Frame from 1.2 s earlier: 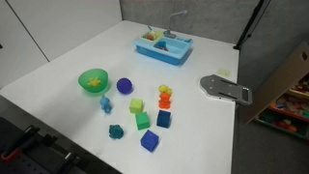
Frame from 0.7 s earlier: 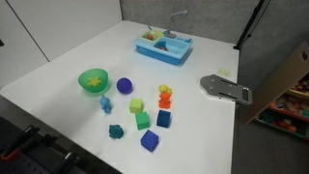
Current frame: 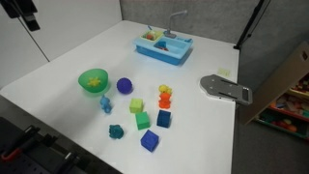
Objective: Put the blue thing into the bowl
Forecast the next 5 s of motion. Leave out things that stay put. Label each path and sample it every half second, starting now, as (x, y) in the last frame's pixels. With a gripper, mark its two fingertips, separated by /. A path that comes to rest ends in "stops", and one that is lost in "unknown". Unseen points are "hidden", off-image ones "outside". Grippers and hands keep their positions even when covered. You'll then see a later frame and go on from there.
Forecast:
gripper: (34, 31)/(16, 20) (69, 52)/(53, 42) (93, 72)/(79, 60) (94, 75)/(79, 63) (102, 91)/(84, 81) (110, 105)/(92, 97) (111, 107)/(94, 99) (110, 104)/(93, 97) (110, 105)/(92, 99) (111, 104)/(93, 99) (108, 103)/(99, 101)

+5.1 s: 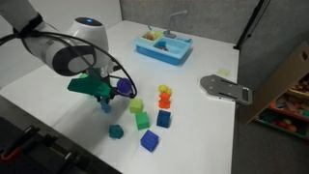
light blue toy figure: (106, 104) (102, 93) (98, 82) (95, 74) (94, 77) (94, 80) stops
gripper: (108, 103)/(100, 101) (106, 100)/(102, 100) (103, 83)/(100, 83) (91, 70)/(89, 70) (94, 72)/(87, 71) (101, 75)/(85, 67) (103, 69)/(89, 57) (102, 71)/(89, 59) (97, 69)/(83, 58) (86, 47)/(72, 37) (76, 15)/(60, 6)

